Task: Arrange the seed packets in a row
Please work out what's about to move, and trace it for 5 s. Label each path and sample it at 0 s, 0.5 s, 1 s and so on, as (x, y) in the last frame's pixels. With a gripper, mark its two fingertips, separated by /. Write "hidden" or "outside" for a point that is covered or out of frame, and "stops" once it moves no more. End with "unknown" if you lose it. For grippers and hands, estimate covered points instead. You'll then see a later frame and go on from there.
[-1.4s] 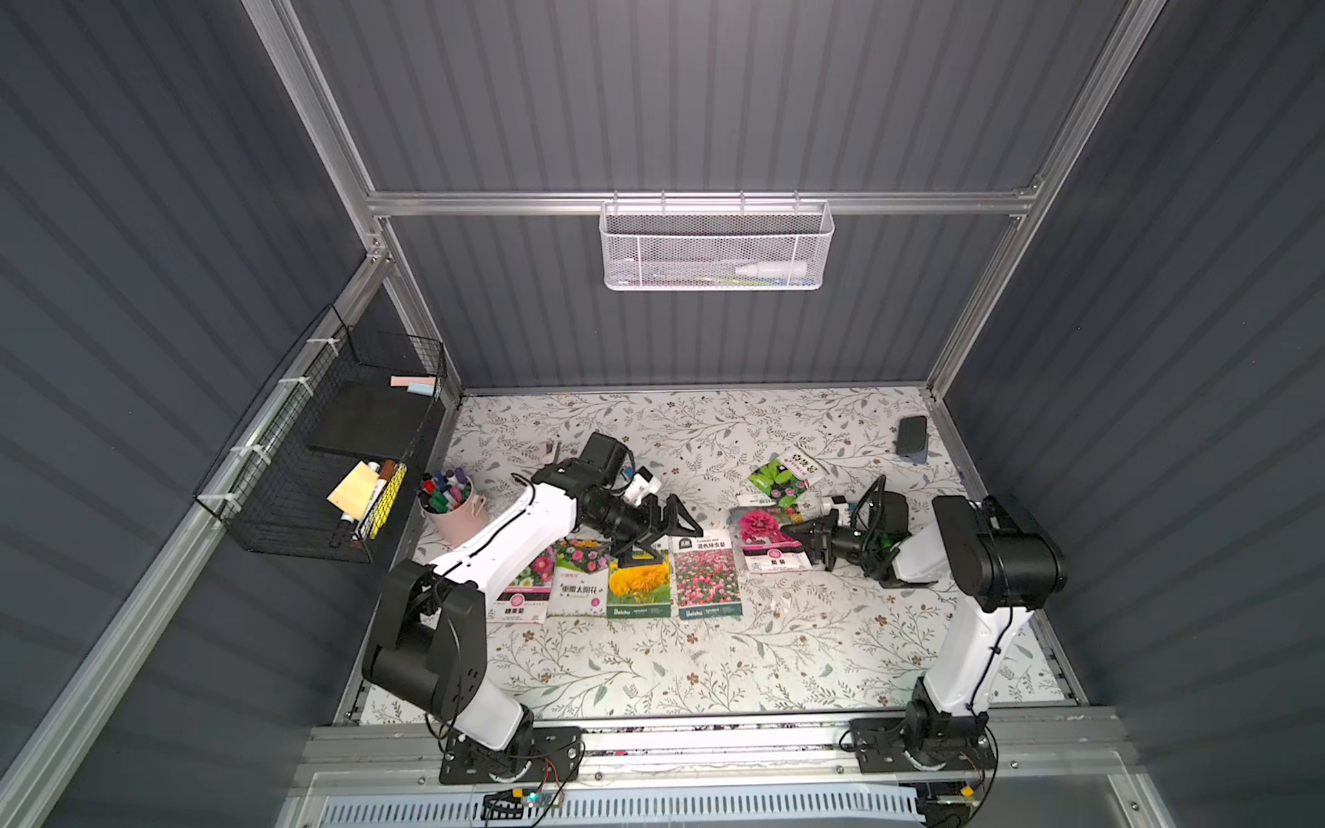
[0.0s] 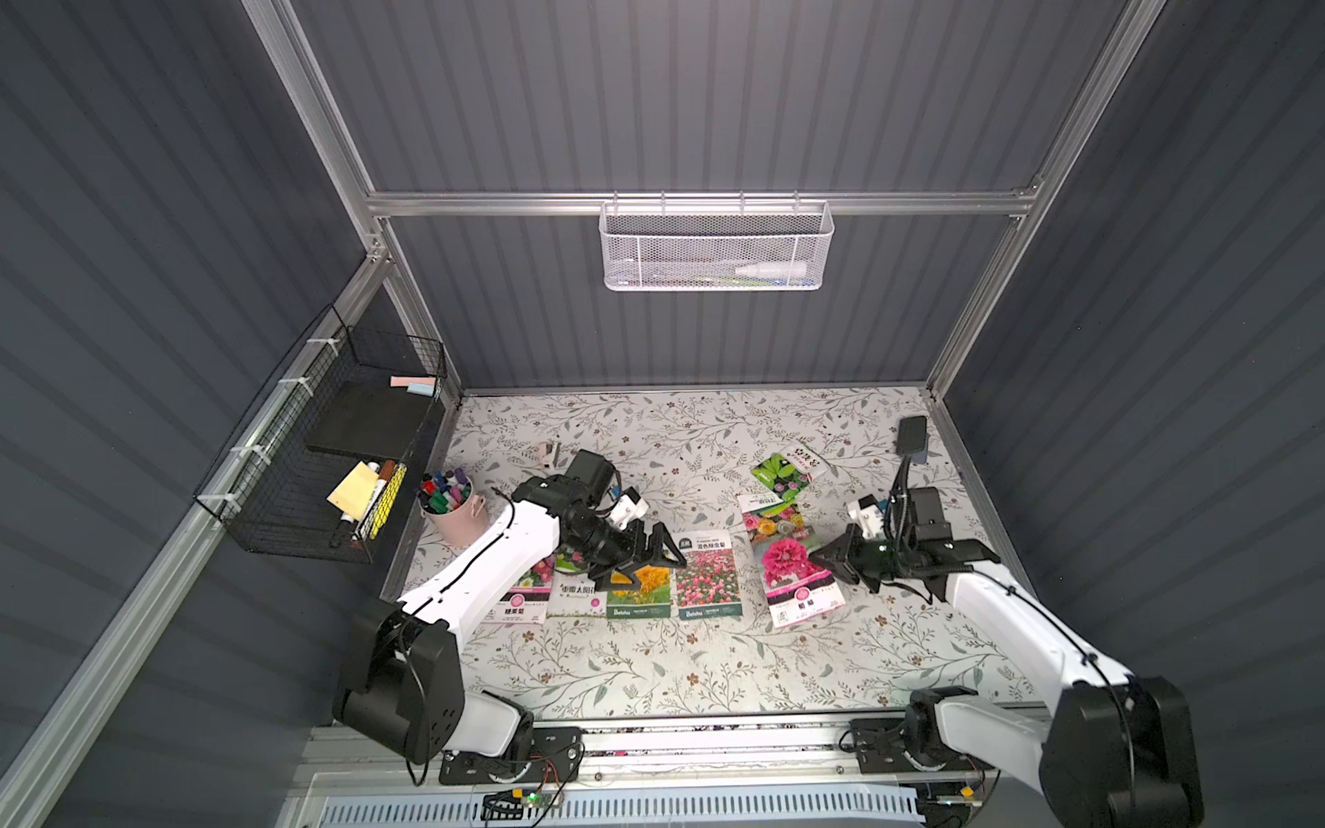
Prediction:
magenta flower seed packet: (797, 580) (791, 573) (785, 566) (784, 545) (783, 511) (784, 514) (779, 555) (770, 566) (765, 569) stops
multicolored flower seed packet: (781, 532) (781, 529) (781, 525) (780, 508) (776, 480) (764, 472) stops
green gourd seed packet: (789, 470) (789, 468) (789, 466) (785, 462) (778, 451) (772, 441) stops
robot's right gripper: (811, 558)/(812, 559) (810, 603)/(810, 604) (802, 586)/(803, 586) (795, 543)/(796, 543) (800, 490)/(801, 491) (801, 502)/(801, 503) (795, 546)/(796, 547) (783, 556)/(784, 557) (780, 558)/(781, 558) (771, 559)/(780, 564) (772, 540)/(813, 560)

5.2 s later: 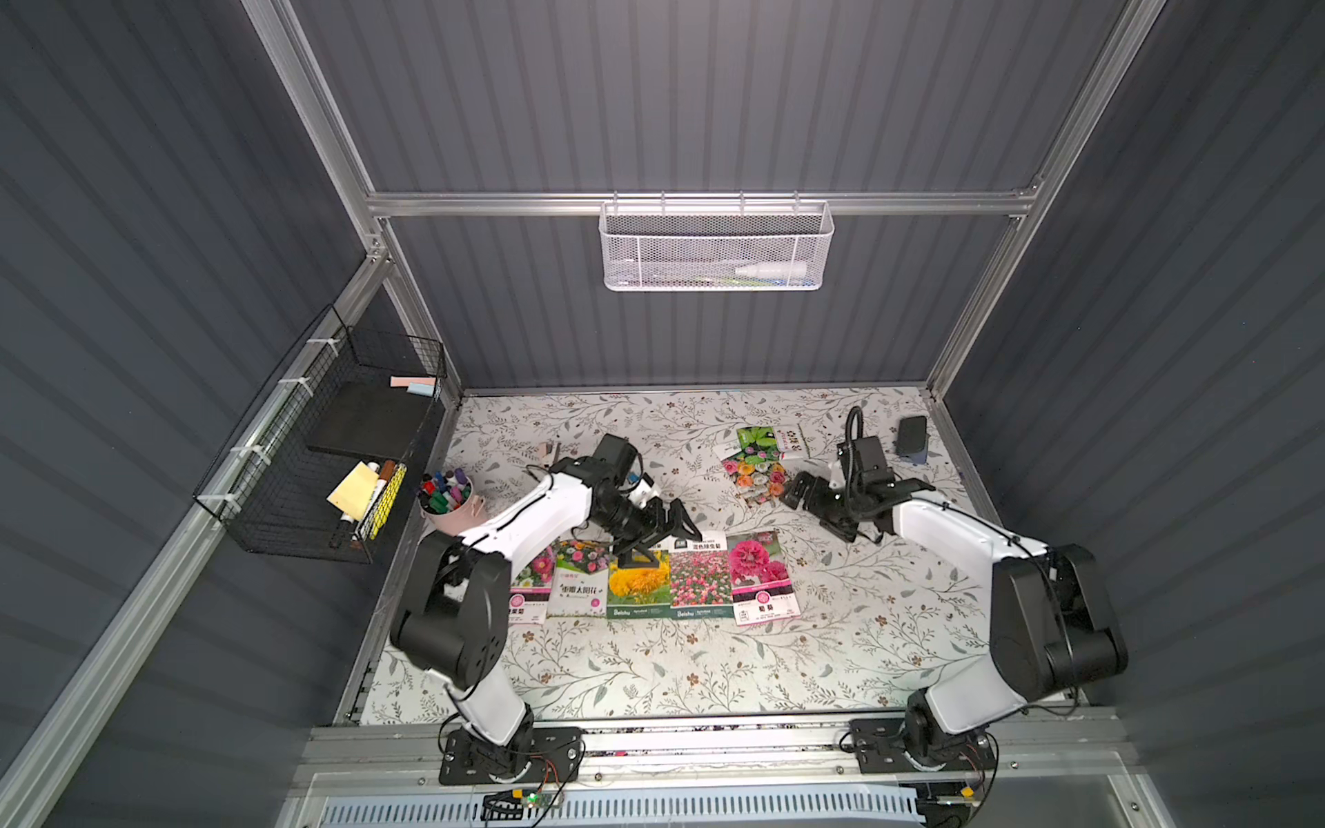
multicolored flower seed packet: (756, 472) (758, 468) (760, 464) (763, 464) (765, 469) (768, 475) (768, 472) (763, 470) (762, 498) (744, 508) (736, 496)
robot's left gripper: (663, 561)/(701, 539) (710, 491)/(745, 478) (726, 458)/(761, 457) (723, 440)/(755, 431) (732, 446)/(748, 434) (742, 457)/(742, 457) (739, 457)/(739, 456) (751, 432)/(751, 432) (742, 473)/(742, 473) (726, 469)/(726, 469) (710, 478)/(710, 478)
robot's right gripper: (781, 497)/(819, 520) (781, 440)/(810, 467) (779, 422)/(802, 451) (774, 438)/(783, 453) (764, 462)/(765, 463) (760, 475)/(761, 475) (777, 458)/(789, 476) (790, 470)/(806, 497) (786, 476)/(794, 499) (779, 504)/(789, 535) (750, 494)/(757, 527)

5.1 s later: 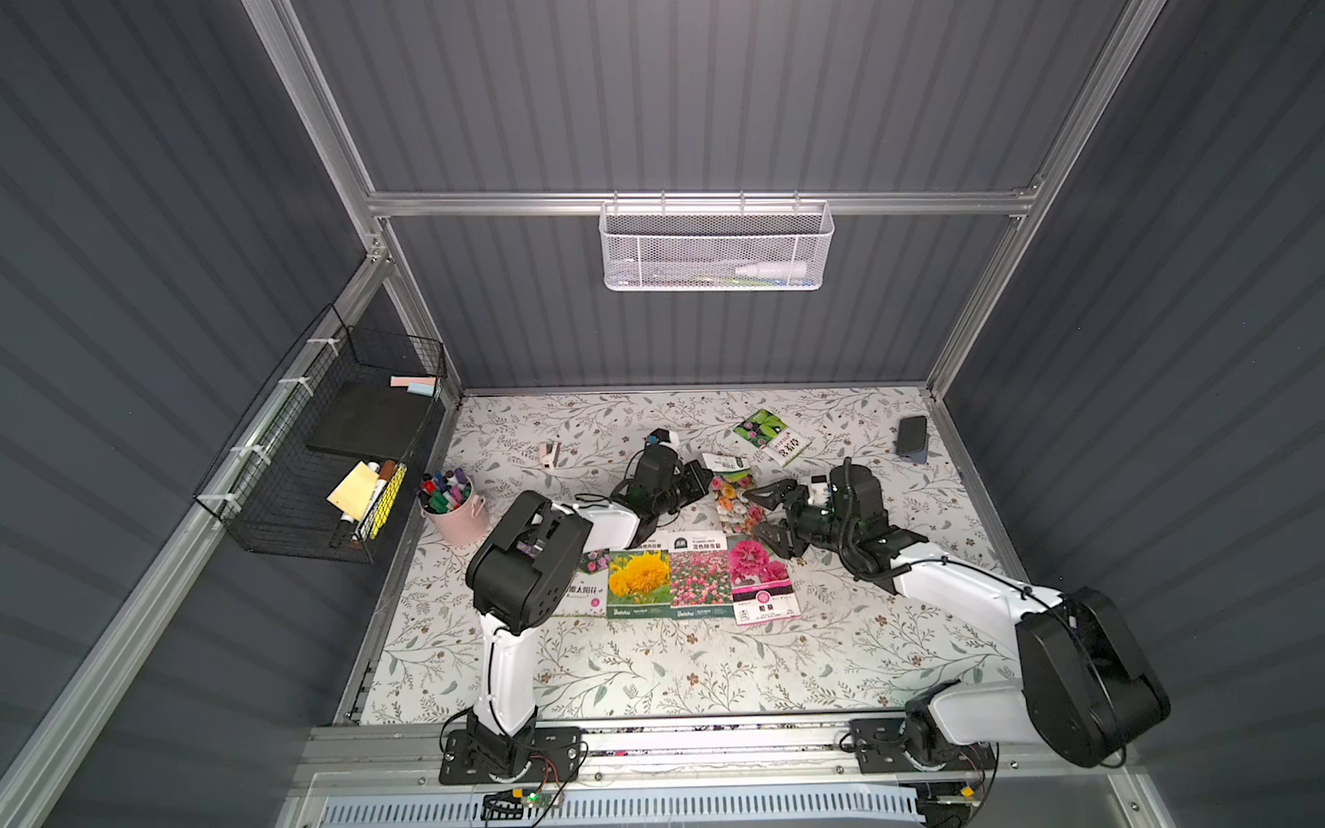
robot's left gripper: (713, 474)/(713, 473) (737, 459)/(737, 459) (743, 454)/(743, 454) (736, 460)/(736, 460) (732, 444)/(733, 444) (650, 460)/(698, 458) (649, 498)/(683, 479) (671, 501)/(700, 476) (704, 482)/(713, 471) (713, 482)/(713, 482) (724, 470)/(724, 470)
robot's right gripper: (745, 494)/(753, 527) (751, 488)/(755, 523) (737, 478)/(734, 511) (736, 479)/(729, 511) (743, 488)/(734, 525) (750, 424)/(754, 460) (719, 472)/(743, 497) (714, 483)/(737, 509) (710, 476)/(730, 503) (729, 477)/(746, 506) (763, 458)/(771, 490)

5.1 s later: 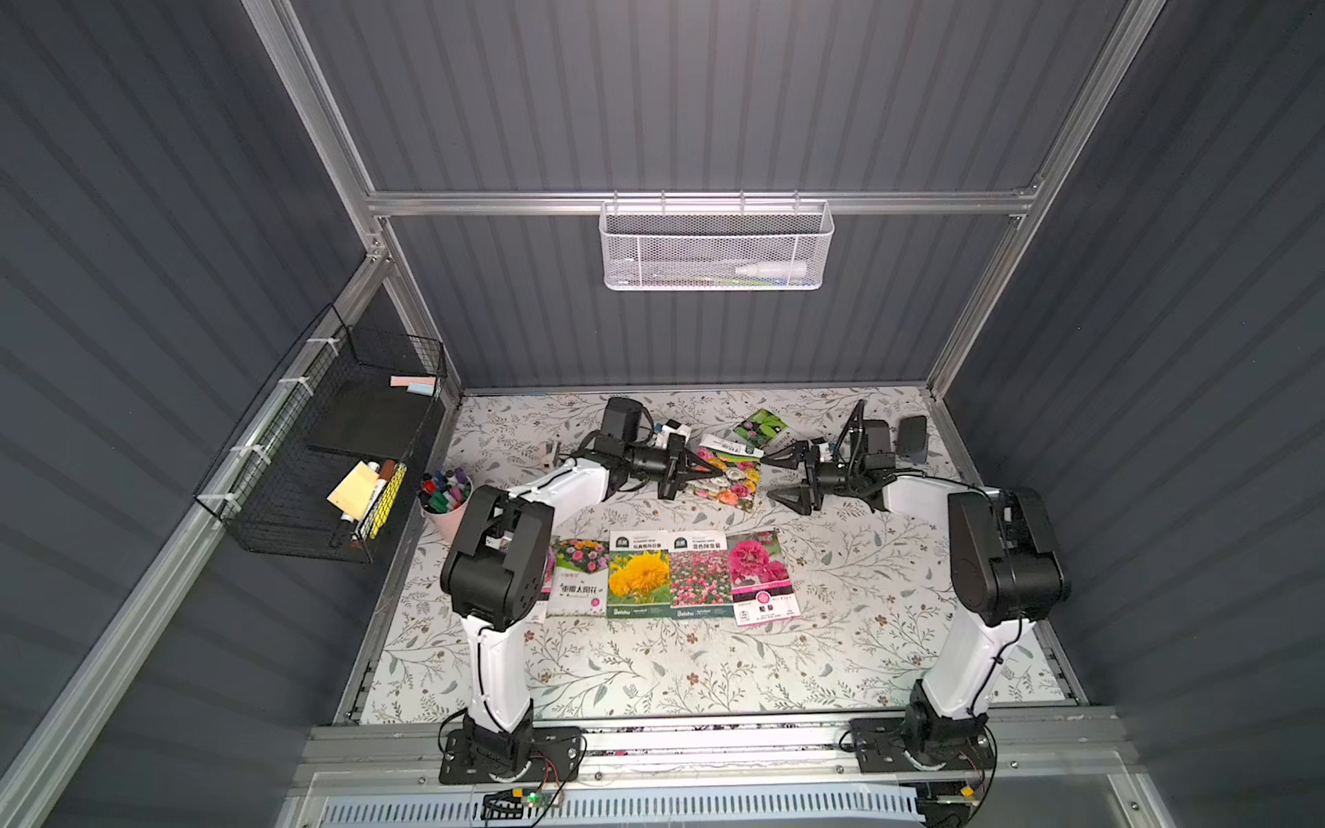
multicolored flower seed packet: (727, 472) (737, 489) (752, 490) (764, 474) (768, 463) (775, 462) (780, 469) (794, 493) (812, 519) (826, 539) (826, 559)
robot's left gripper: (723, 476)/(723, 476) (734, 510)/(734, 510) (709, 547)/(736, 517) (728, 514)/(758, 486) (732, 499)/(758, 467) (756, 491)/(780, 461) (766, 467)/(766, 467) (782, 480)/(782, 480) (794, 501)/(795, 500) (742, 555)/(772, 529) (722, 575)/(755, 552)
robot's right gripper: (761, 461)/(767, 494) (748, 461)/(749, 473) (767, 458)/(767, 459) (784, 447)/(785, 448) (805, 441)/(805, 441) (803, 431)/(803, 431) (810, 453)/(812, 456) (832, 459)/(849, 485) (813, 499)/(813, 504) (846, 519)/(847, 519) (844, 549)/(844, 549)

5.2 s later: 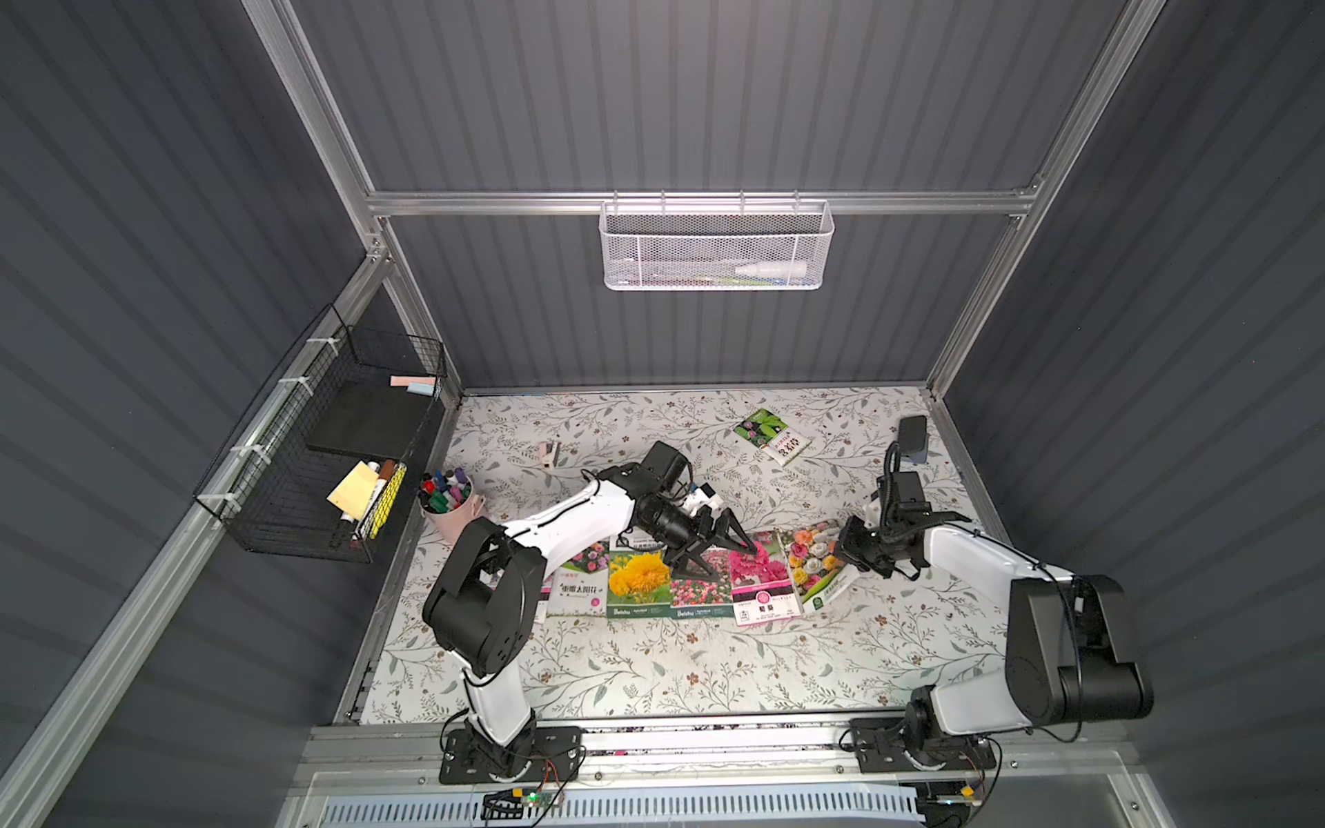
green gourd seed packet: (770, 435) (770, 435) (770, 435) (770, 435) (770, 435) (768, 435) (753, 436) (744, 443) (743, 455) (733, 491) (747, 540)
robot's left gripper: (721, 576)/(754, 554) (718, 578)/(751, 558) (721, 544)/(760, 528) (716, 489)/(756, 484) (725, 437)/(761, 429) (723, 429)/(750, 406) (728, 430)/(744, 404) (724, 439)/(724, 439) (728, 447)/(728, 447) (719, 479)/(719, 479) (743, 510)/(744, 510)
robot's right gripper: (835, 554)/(836, 554) (828, 546)/(856, 564) (820, 499)/(861, 526) (798, 410)/(829, 437) (773, 412)/(797, 441) (767, 399)/(789, 430) (755, 403)/(771, 437) (753, 410)/(769, 445) (781, 434)/(803, 469) (784, 476)/(807, 512) (771, 482)/(791, 517)

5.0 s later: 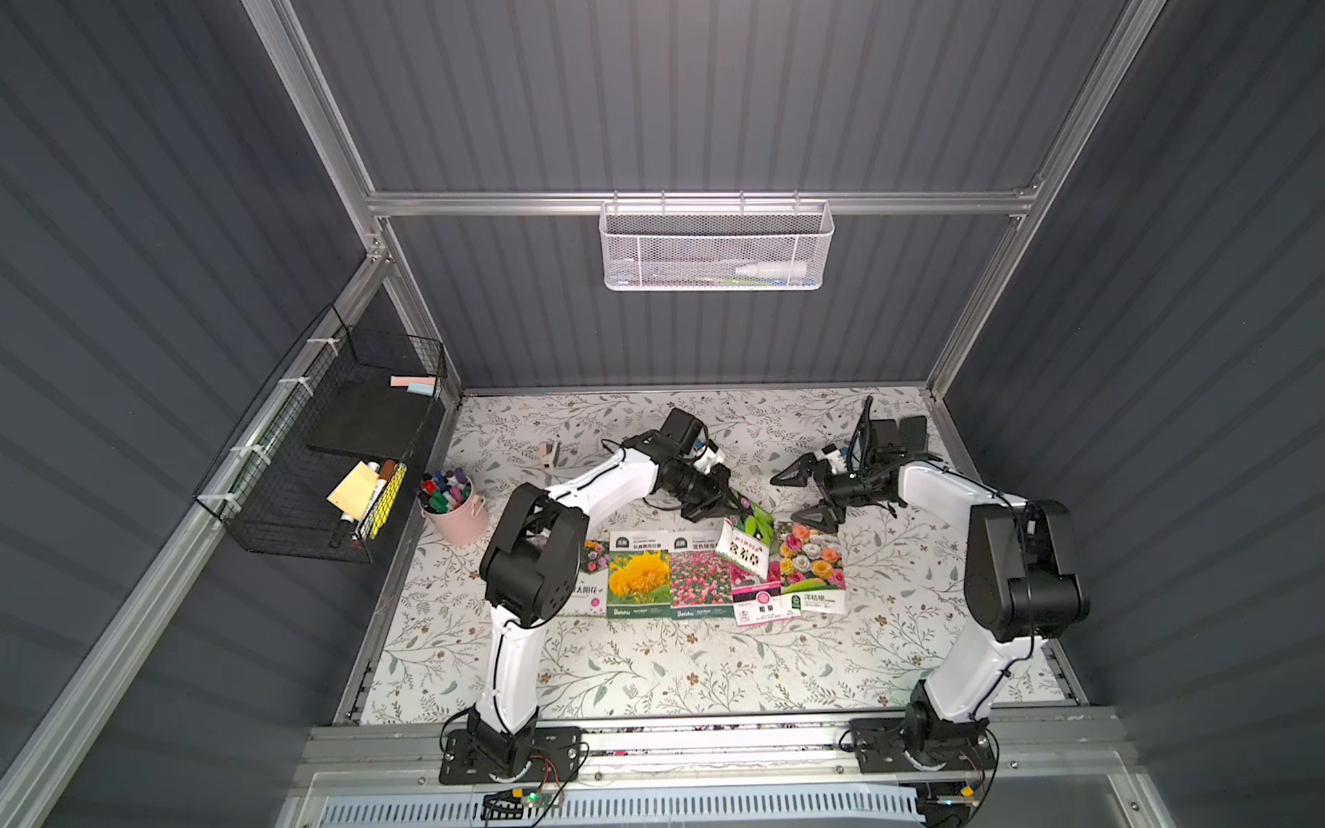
green gourd seed packet: (747, 540) (749, 549) (749, 549) (780, 508) (785, 482) (793, 460) hidden (796, 457) (793, 443) (795, 451) (799, 462)
robot's left gripper: (743, 510)/(744, 510) (752, 515)/(753, 515) (741, 524)/(749, 516) (711, 528)/(744, 495) (754, 498)/(781, 466) (764, 495)/(789, 464) (771, 474)/(791, 444) (765, 486)/(784, 452) (786, 481)/(802, 445) (769, 471)/(779, 446) (773, 464)/(773, 464)
robot's right gripper: (771, 482)/(791, 517) (757, 498)/(762, 516) (759, 504)/(760, 505) (786, 468)/(786, 469) (803, 443)/(803, 443) (808, 437)/(808, 438) (804, 430)/(804, 431) (812, 442)/(812, 442) (803, 426)/(804, 427) (806, 439)/(806, 440) (825, 446)/(826, 449)

